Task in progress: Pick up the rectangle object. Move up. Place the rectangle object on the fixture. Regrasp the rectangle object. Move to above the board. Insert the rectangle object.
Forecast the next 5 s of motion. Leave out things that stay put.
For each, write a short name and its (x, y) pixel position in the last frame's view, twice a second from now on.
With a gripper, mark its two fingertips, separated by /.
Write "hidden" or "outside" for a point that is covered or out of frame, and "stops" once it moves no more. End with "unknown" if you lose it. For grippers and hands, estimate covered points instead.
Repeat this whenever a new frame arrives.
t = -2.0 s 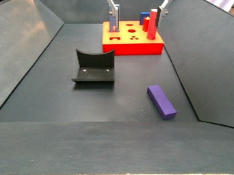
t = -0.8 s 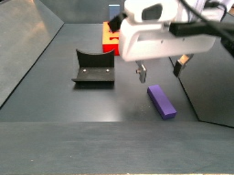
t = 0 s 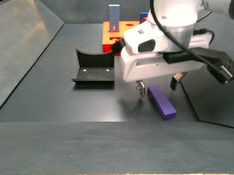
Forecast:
purple rectangular block: (162, 102) (162, 102) (169, 101) (171, 102) (172, 100) (174, 93) (178, 83) (181, 74) (179, 59) (177, 43) (167, 32)
gripper: (144, 95)/(170, 89) (147, 98)/(173, 93) (155, 97)/(171, 94) (157, 95)/(169, 93) (159, 97)/(171, 95) (161, 89)/(173, 87) (163, 80)/(175, 77) (165, 70)/(179, 68) (169, 58)/(184, 56) (174, 40)/(190, 39) (152, 27)/(167, 28)

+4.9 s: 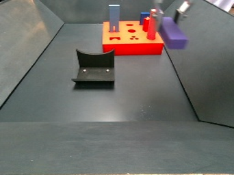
purple rectangular block: (172, 33) (147, 26) (128, 25) (114, 23) (102, 24) (97, 32) (95, 49) (95, 61) (94, 63) stops
gripper: (156, 29)/(171, 29) (136, 23)/(150, 24) (118, 22)/(132, 22) (104, 18)/(118, 19) (93, 16)/(107, 16) (87, 18)/(101, 18) (88, 42)/(101, 42) (88, 57)/(100, 56) (84, 57)/(105, 56) (78, 43)/(105, 43) (75, 24)/(105, 24)

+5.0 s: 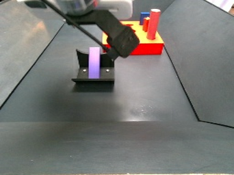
gripper: (75, 24)/(105, 24) (76, 3)/(107, 2) (76, 6)/(107, 3) (76, 8)/(107, 4) (76, 7)/(108, 4) (76, 6)/(109, 4) (76, 5)/(109, 2) (79, 20)/(111, 17) (82, 41)/(111, 38) (84, 58)/(110, 55) (89, 61)/(105, 60)

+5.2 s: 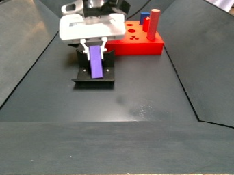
purple rectangular block: (96, 62) (95, 47) (94, 27) hidden hidden hidden hidden hidden (117, 0) (114, 5) (113, 10)
gripper: (91, 61)/(103, 60) (89, 47)/(102, 46) (87, 27)/(102, 26) outside outside outside outside outside outside outside (108, 10)/(117, 9)

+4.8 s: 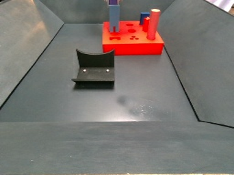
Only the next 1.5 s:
purple rectangular block: (113, 9) (112, 12) hidden (116, 23)
gripper: (108, 7)/(117, 7) (108, 11)/(116, 11) (111, 14)/(119, 13) (112, 23)/(120, 23)

